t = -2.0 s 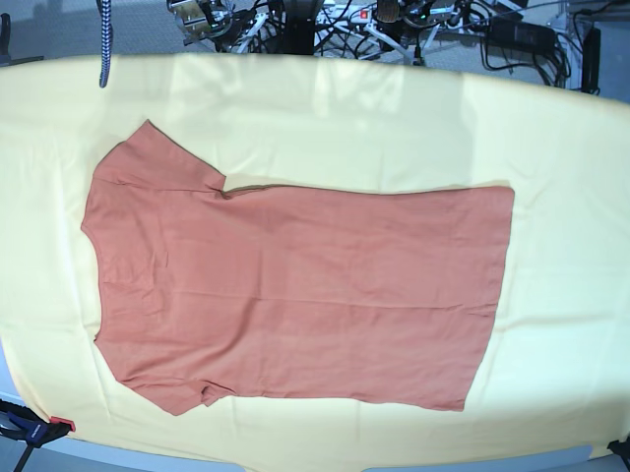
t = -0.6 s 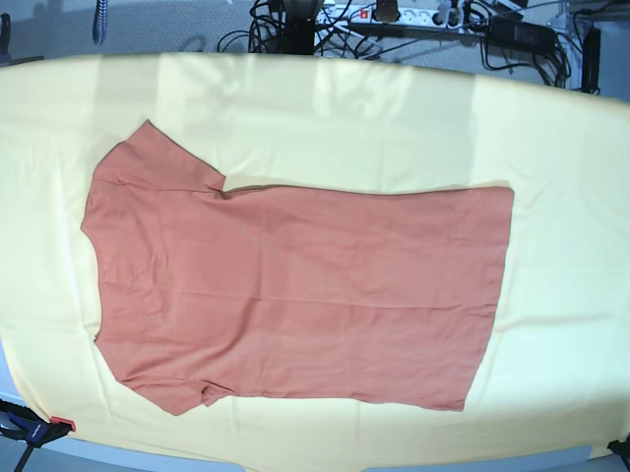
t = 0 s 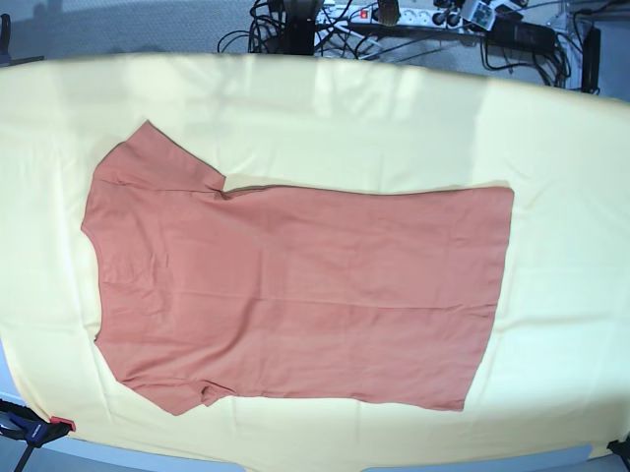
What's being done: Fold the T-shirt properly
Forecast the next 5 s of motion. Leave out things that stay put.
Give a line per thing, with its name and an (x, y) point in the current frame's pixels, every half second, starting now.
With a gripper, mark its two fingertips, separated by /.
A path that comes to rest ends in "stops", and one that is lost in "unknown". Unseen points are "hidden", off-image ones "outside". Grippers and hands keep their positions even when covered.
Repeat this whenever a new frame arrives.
salmon-red T-shirt: (285, 283) (285, 283) (285, 283) (285, 283) (283, 281) (282, 279) (280, 277) (277, 252) (280, 233) (282, 213) (281, 208)
robot's left gripper: (442, 1)/(442, 1) (476, 62)/(476, 61) (494, 154)/(494, 154) (505, 204)/(495, 174) (486, 212)/(484, 200) (487, 213)/(486, 209) (482, 215)/(482, 212) (489, 178)/(489, 175) (504, 154)/(504, 151) (510, 120)/(510, 118) (511, 84)/(512, 81)
robot's right gripper: outside (167, 19)/(165, 20) (198, 122)/(197, 123) (197, 135)/(179, 153) (193, 128)/(167, 155) (165, 132)/(141, 158) (139, 149)/(137, 151) (135, 95)/(133, 98) (124, 87)/(122, 89) (124, 68)/(122, 71) (121, 56)/(120, 59)

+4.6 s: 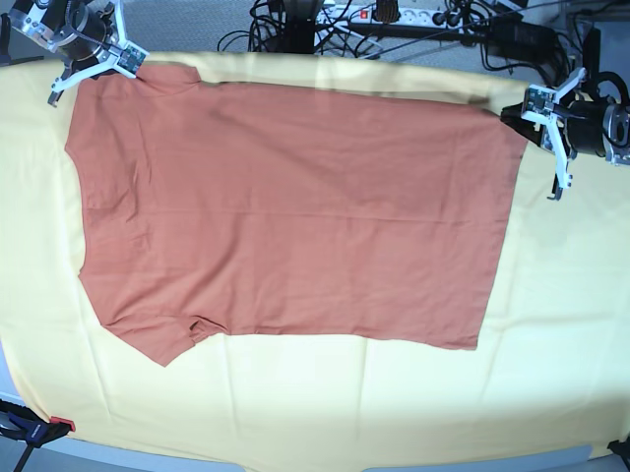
salmon-red T-shirt: (282, 209) (281, 208) (279, 206) (277, 222) (277, 231) stops
robot's left gripper: (505, 118)/(506, 115) (511, 84)/(512, 82) (474, 140)/(474, 137) (471, 202)/(471, 200) (478, 207)/(478, 205) (487, 206)/(487, 203) (478, 225)/(478, 223) (506, 255)/(498, 216) (507, 232)/(501, 191) (504, 226)/(498, 186) (493, 207)/(490, 166)
robot's right gripper: (123, 68)/(122, 70) (120, 57)/(118, 59) (136, 98)/(134, 101) (117, 162)/(115, 165) (111, 175)/(109, 177) (111, 175)/(109, 178) (109, 195)/(107, 197) (123, 189)/(101, 214) (121, 126)/(105, 154) (99, 132)/(82, 158) (93, 147)/(90, 150)

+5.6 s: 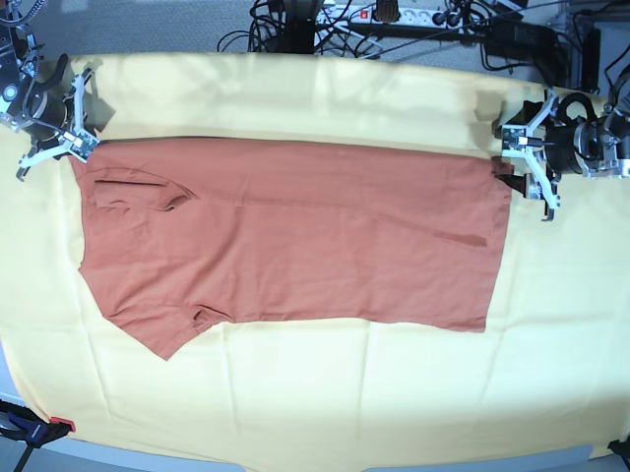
salmon-red T-shirt: (279, 236) (279, 236) (279, 236) (278, 236) (277, 230) (277, 213) (277, 189) (279, 172) (282, 165) stops
robot's left gripper: (498, 176)/(500, 139) (490, 192)/(487, 155) (490, 196)/(488, 159) (486, 182)/(486, 179) (491, 174)/(491, 171) (505, 147)/(505, 145) (505, 132)/(505, 129) (508, 103)/(508, 100) (510, 178)/(508, 140) (541, 265)/(522, 250) (498, 248)/(480, 240)
robot's right gripper: (89, 152)/(87, 155) (90, 153)/(87, 156) (89, 153)/(87, 156) (89, 153)/(87, 156) (88, 139)/(85, 142) (82, 115)/(80, 119) (80, 82)/(78, 85) (81, 83)/(79, 86) (94, 84)/(82, 116) (32, 189)/(8, 215) (40, 190)/(15, 215)

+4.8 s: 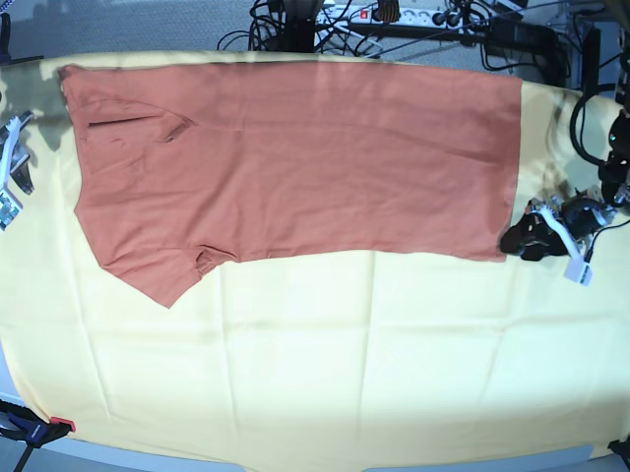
salmon-red T-shirt: (282, 164) (282, 164) (285, 171) (285, 171) (285, 171) (285, 172) (285, 172) (285, 197) (280, 210) (277, 217) (277, 215)
robot's left gripper: (517, 251)/(499, 242) (477, 243)/(466, 237) (479, 266)/(478, 265) (474, 266)/(472, 265) (465, 266)/(464, 265) (465, 266)/(464, 265) (466, 267)/(465, 266) (474, 299)/(472, 298) (449, 319)/(447, 317) (462, 316)/(460, 315) (461, 316)/(459, 315)
robot's right gripper: (34, 193)/(10, 218) (56, 188)/(29, 210) (84, 194)/(55, 212) (88, 254)/(63, 258) (96, 290)/(79, 282) (124, 272)/(109, 266) (112, 277)/(110, 277) (105, 300)/(103, 299) (97, 314)/(95, 313) (102, 306)/(100, 306) (105, 306)/(103, 307)

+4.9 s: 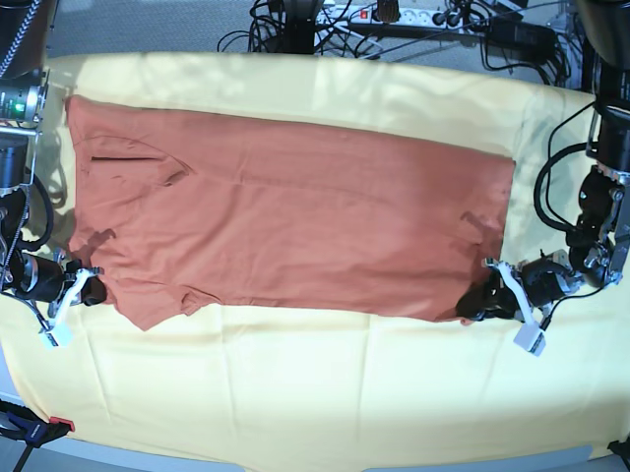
salmon-red T-shirt: (278, 216) (276, 207) (278, 192) (269, 178) (269, 178) (269, 178) (270, 178) stops
robot's left gripper: (462, 312)/(460, 310) (454, 277)/(452, 276) (484, 262)/(483, 260) (481, 209)/(480, 207) (479, 213)/(467, 195) (473, 185)/(461, 168) (473, 184)/(461, 166) (473, 183)/(460, 166) (474, 185)/(461, 168) (481, 195)/(468, 177) (562, 263)/(549, 250)
robot's right gripper: (108, 307)/(105, 307) (109, 274)/(107, 276) (102, 260)/(99, 262) (98, 248)/(96, 250) (122, 268)/(100, 284) (146, 258)/(121, 273) (155, 267)/(153, 268) (171, 263)/(169, 265) (154, 185)/(152, 188) (146, 166)/(130, 189) (138, 205)/(134, 210)

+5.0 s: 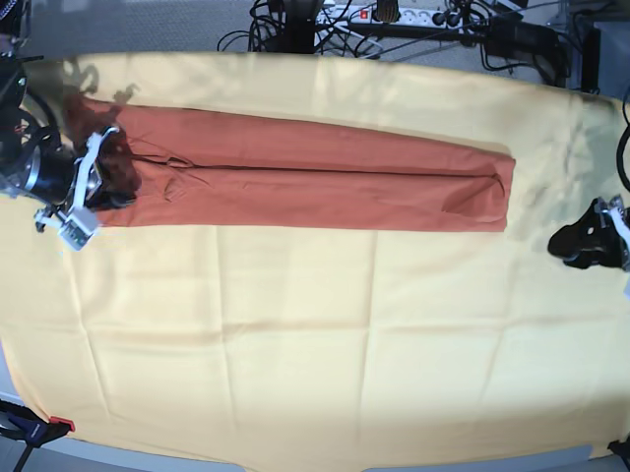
salmon-red T-shirt: (274, 175) (274, 175) (274, 175) (274, 175) (274, 175) (274, 175) (268, 175) (252, 174) (228, 173) (217, 172) (216, 172)
robot's left gripper: (562, 263)/(549, 250) (571, 214)/(556, 209) (525, 193)/(510, 188) (508, 199)/(491, 195) (478, 185)/(463, 182) (467, 184)/(464, 183) (464, 201)/(462, 199) (390, 196)/(388, 193) (308, 195)/(305, 192) (288, 193)/(271, 174) (304, 203)/(304, 203)
robot's right gripper: (138, 205)/(134, 210) (153, 183)/(151, 184) (151, 182)/(150, 182) (153, 181)/(151, 181) (153, 181)/(152, 181) (153, 181)/(152, 181) (153, 180)/(152, 181) (153, 181)/(152, 181) (152, 179)/(151, 180) (155, 174)/(148, 179) (157, 183)/(150, 188)

